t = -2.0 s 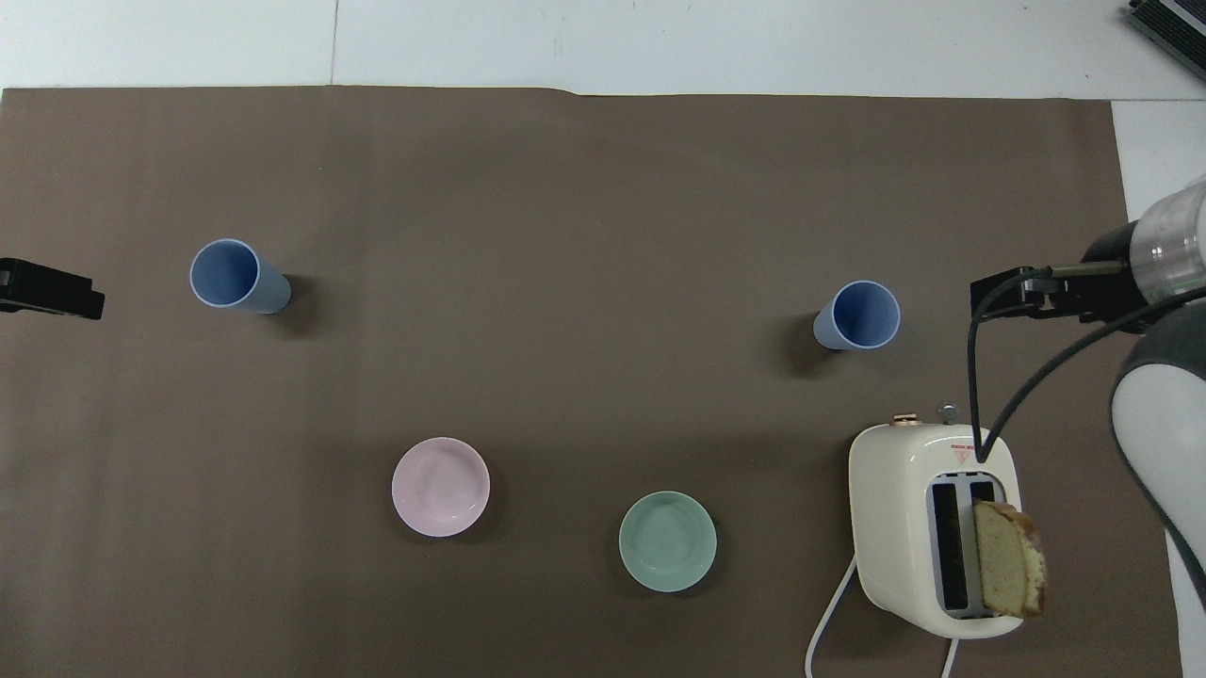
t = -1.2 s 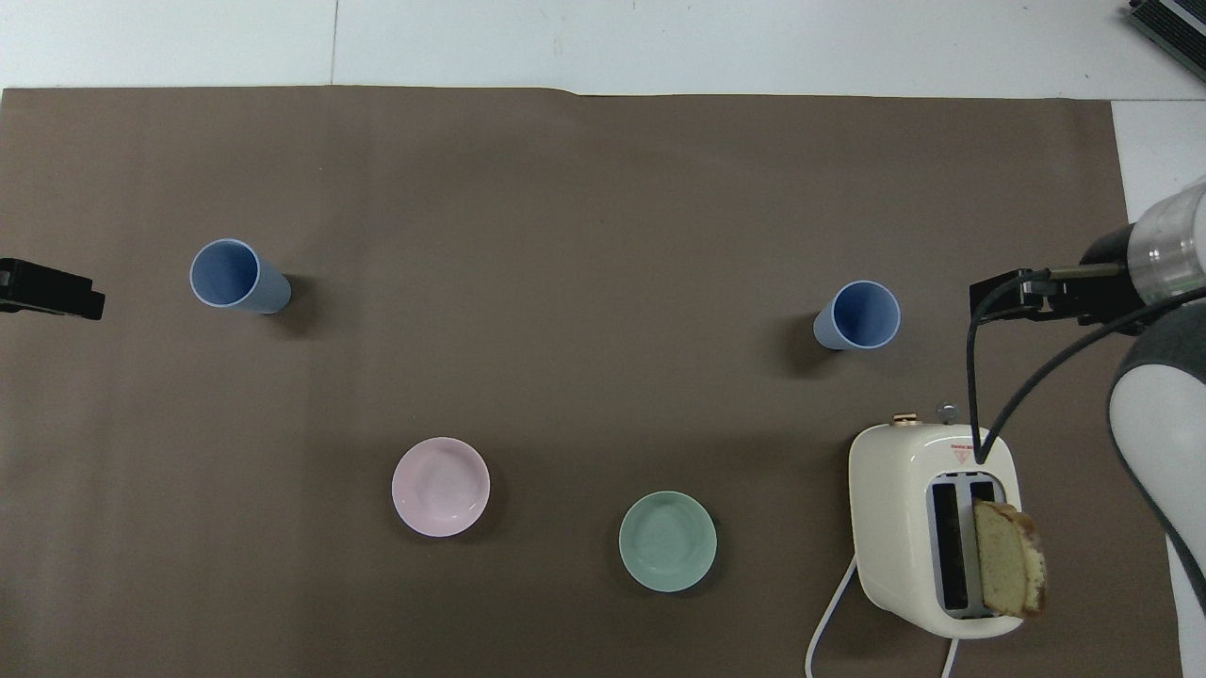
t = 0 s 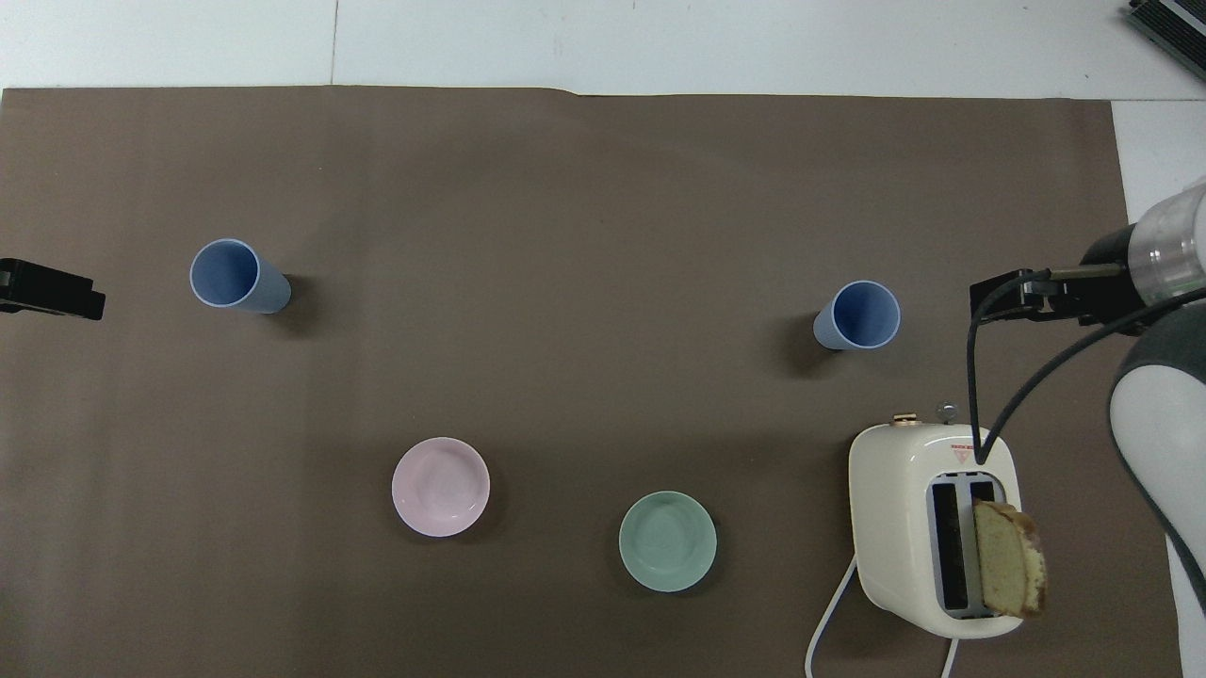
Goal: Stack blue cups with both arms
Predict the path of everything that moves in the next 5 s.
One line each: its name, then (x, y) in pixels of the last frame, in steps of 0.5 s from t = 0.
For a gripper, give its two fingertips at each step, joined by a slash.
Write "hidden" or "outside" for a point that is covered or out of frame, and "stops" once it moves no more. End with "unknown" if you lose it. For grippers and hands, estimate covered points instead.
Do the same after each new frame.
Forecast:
blue cup: (237, 277) (237, 277) (237, 277) (237, 277) (237, 277) (237, 277) (237, 277) (237, 277) (237, 277) (237, 276) (273, 268)
robot's left gripper: (88, 304)/outside (85, 304)/outside (82, 301)/outside (84, 298)/outside (90, 297)/outside (131, 285)/(33, 280) (177, 269)/(94, 266) (200, 264)/(126, 262) (221, 262)/(152, 263) (222, 270)/(181, 271) (217, 265)/(213, 265)

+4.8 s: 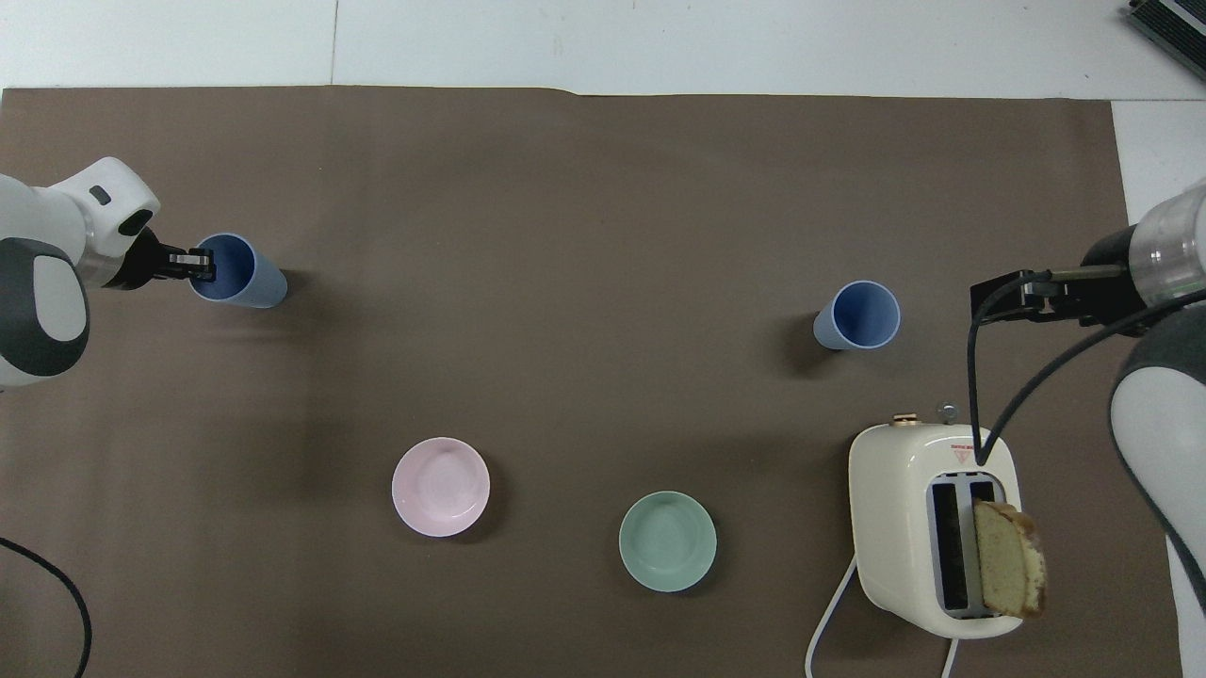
blue cup: (237, 271) (316, 264) (486, 304) (544, 331) stops
blue cup: (857, 316) (857, 316) (857, 316) (857, 316) (857, 316) (857, 316) (857, 316) (859, 306) (828, 278) (697, 285) (597, 302)
robot's left gripper: (209, 271)/(201, 271) (306, 263)/(303, 263) (487, 303)/(484, 303) (531, 327)/(504, 328) (486, 282)/(412, 287) (299, 272)/(212, 269) (114, 260)/(7, 252) (102, 260)/outside (109, 288)/(4, 281) (110, 295)/(5, 290) (104, 296)/outside
robot's right gripper: (1079, 314)/(981, 313) (1079, 314)/(981, 313) (1078, 316)/(980, 315) (1059, 306)/(967, 304) (1002, 305)/(920, 305) (945, 301)/(875, 300) (906, 317)/(859, 317) (884, 304)/(881, 304) (881, 275)/(877, 275) (742, 288)/(738, 288) (611, 311)/(607, 310)

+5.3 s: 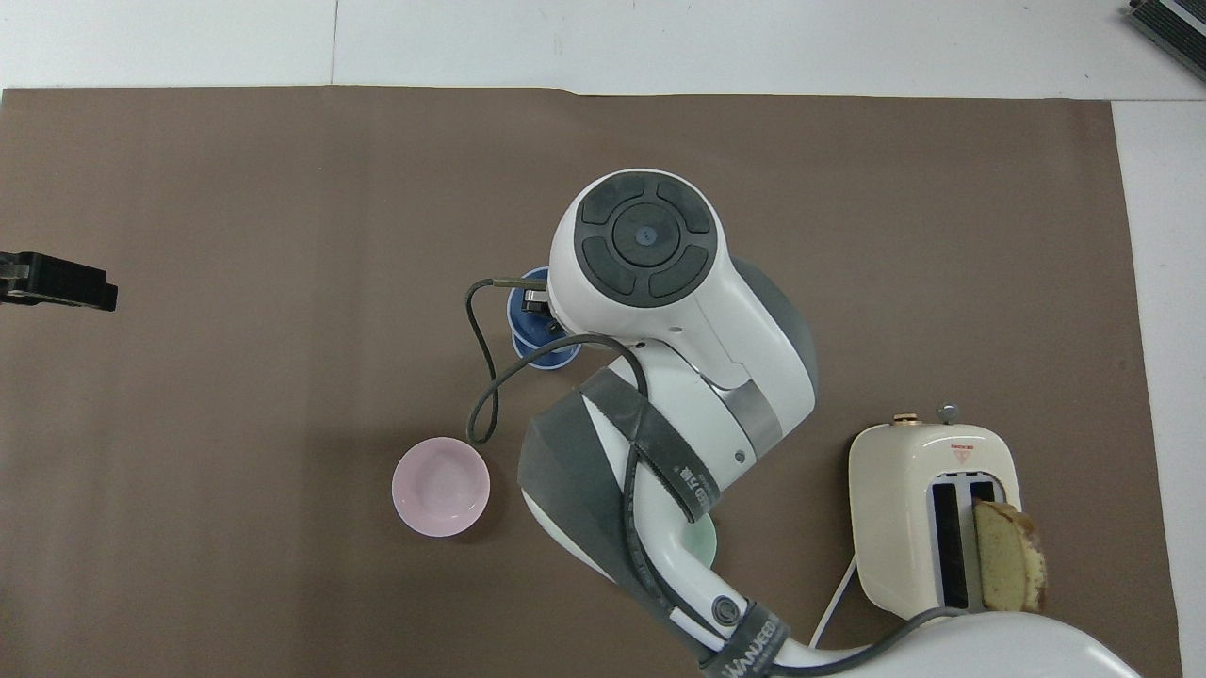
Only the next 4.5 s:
robot's right gripper: (600, 314)/(596, 313) (592, 310)/(588, 309) (592, 329)/(588, 328) (589, 332)/(583, 331) (625, 330)/(562, 321) (740, 302)/(655, 288) (957, 273)/(856, 270) (1101, 282)/(994, 284) (1099, 290)/(994, 291) (1115, 272)/(1011, 272)

